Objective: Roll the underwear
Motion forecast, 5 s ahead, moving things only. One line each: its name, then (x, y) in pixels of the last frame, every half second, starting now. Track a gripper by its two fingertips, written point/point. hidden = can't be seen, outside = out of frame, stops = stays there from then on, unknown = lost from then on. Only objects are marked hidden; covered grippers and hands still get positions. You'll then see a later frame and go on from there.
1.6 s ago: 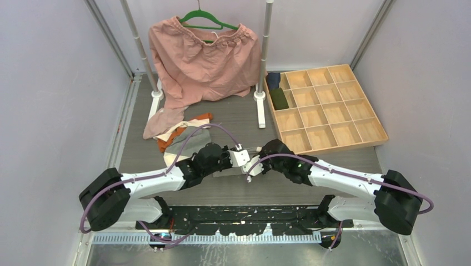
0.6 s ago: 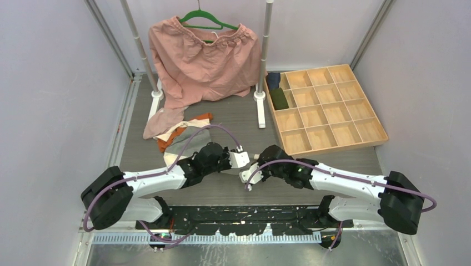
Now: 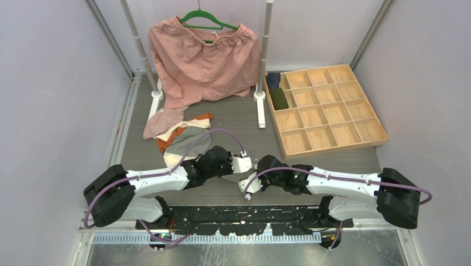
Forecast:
grey underwear with cream waistband: (239, 170) (239, 170) (238, 170) (238, 168) (239, 167) (244, 173) (246, 173) (247, 173) (248, 177) (251, 179) (254, 179)
robot's left gripper: (231, 161)/(231, 161) (231, 149)/(231, 150) (229, 153)/(229, 154) (229, 154)/(229, 155) (233, 163)/(233, 163) (239, 161)/(239, 161) (241, 168)/(241, 168) (242, 170)/(242, 170) (244, 175)/(245, 176) (249, 181)/(249, 182) (254, 180)/(254, 181)
robot's right gripper: (262, 166)/(262, 165) (264, 147)/(263, 146) (260, 160)/(260, 159) (263, 151)/(262, 150) (262, 151)/(261, 150) (266, 150)/(266, 148) (265, 149)/(265, 148) (265, 150)/(265, 148) (264, 152)/(264, 151) (262, 151)/(262, 150) (266, 151)/(266, 149)

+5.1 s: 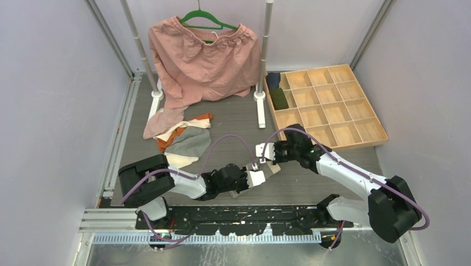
robot's left gripper: (254, 180)/(254, 180) (254, 180)/(254, 180) (254, 180)/(254, 180) (254, 180)/(254, 180) (253, 179)/(254, 179) (244, 181)/(244, 181) stops
robot's right gripper: (268, 152)/(268, 151) (276, 164)/(276, 162) (275, 176)/(274, 175) (273, 185)/(272, 184) (270, 188)/(270, 187) (274, 175)/(274, 174) (272, 168)/(272, 167) (279, 171)/(277, 169) (276, 176)/(274, 171) (275, 149)/(283, 147) (269, 157)/(269, 157)

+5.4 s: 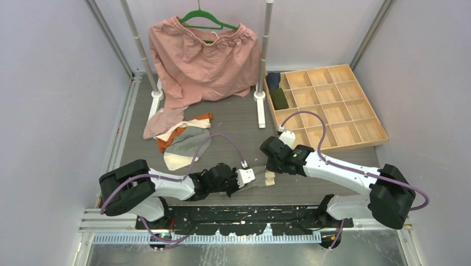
grey underwear with cream waistband: (249, 179) (249, 180) (249, 179) (250, 179) (250, 179) (250, 178) (251, 176) (251, 172) (248, 168) stops
robot's left gripper: (245, 184)/(245, 185) (243, 185)/(243, 186) (235, 174)/(239, 184) (219, 169)/(235, 182) (214, 180)/(231, 181) (224, 196)/(244, 200) (226, 189)/(245, 189) (221, 171)/(238, 166) (227, 151)/(244, 146) (219, 152)/(236, 149) (231, 172)/(242, 172)
robot's right gripper: (270, 167)/(270, 167) (271, 177)/(272, 177) (270, 176)/(270, 176) (271, 168)/(272, 168) (267, 160)/(268, 160) (266, 160)/(267, 160) (263, 157)/(268, 157) (265, 158)/(266, 158) (261, 171)/(262, 171) (264, 162)/(268, 162) (253, 174)/(253, 174)

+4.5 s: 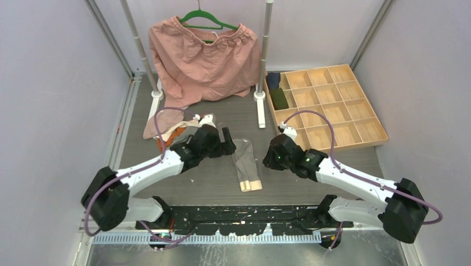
grey underwear with cream waistband: (246, 165) (246, 165) (247, 165) (247, 165) (247, 165) (247, 165) (247, 165) (243, 163) (238, 160) stops
robot's left gripper: (217, 151)/(235, 148) (231, 172)/(242, 172) (237, 163)/(245, 163) (235, 162)/(244, 163) (236, 159)/(245, 161) (241, 158)/(243, 159) (243, 152)/(243, 152) (236, 152)/(244, 154) (236, 156)/(246, 159) (233, 158)/(239, 160) (244, 167)/(244, 167)
robot's right gripper: (264, 162)/(268, 162) (253, 174)/(254, 174) (251, 178)/(251, 178) (251, 178)/(251, 178) (251, 178)/(251, 178) (251, 178)/(252, 178) (252, 178)/(252, 178) (251, 176)/(253, 176) (259, 166)/(264, 167) (261, 168)/(267, 169) (262, 169)/(268, 170)

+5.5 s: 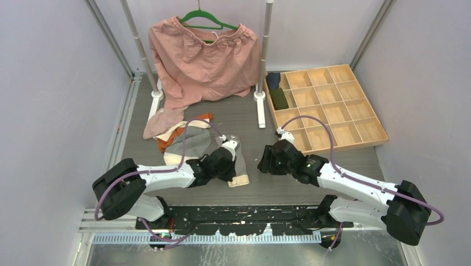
grey underwear with cream waistband: (234, 161) (232, 162) (230, 163) (230, 162) (231, 161) (231, 161) (231, 161) (231, 161) (236, 164) (238, 167) (237, 174)
robot's left gripper: (235, 173)/(235, 173) (228, 174)/(229, 175) (225, 176)/(225, 176) (228, 175)/(228, 175) (228, 174)/(228, 174) (228, 174)/(228, 174) (228, 174)/(228, 174) (227, 174)/(228, 174) (218, 166)/(220, 166) (210, 168)/(212, 168) (211, 172)/(212, 173)
robot's right gripper: (258, 167)/(269, 167) (252, 151)/(264, 147) (250, 162)/(256, 147) (253, 191)/(246, 177) (247, 188)/(239, 174) (240, 186)/(232, 175) (237, 183)/(232, 176) (236, 180)/(235, 179) (235, 184)/(235, 183) (235, 186)/(236, 184) (230, 197)/(231, 195)

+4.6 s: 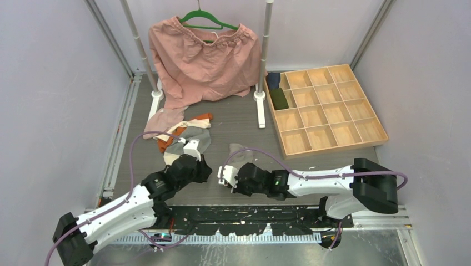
grey underwear with cream waistband: (238, 168) (236, 177) (234, 182) (233, 182) stops
robot's left gripper: (210, 169)/(211, 169) (212, 174)/(213, 175) (217, 179)/(218, 180) (224, 188)/(225, 188) (228, 189)/(228, 189) stops
robot's right gripper: (234, 186)/(235, 184) (229, 199)/(230, 198) (229, 198)/(230, 197) (230, 197)/(231, 196) (230, 196)/(232, 195) (230, 196)/(233, 194) (236, 192)/(241, 188) (241, 187)/(247, 184) (247, 173)/(253, 164) (251, 195)/(249, 181) (247, 201)/(241, 185)

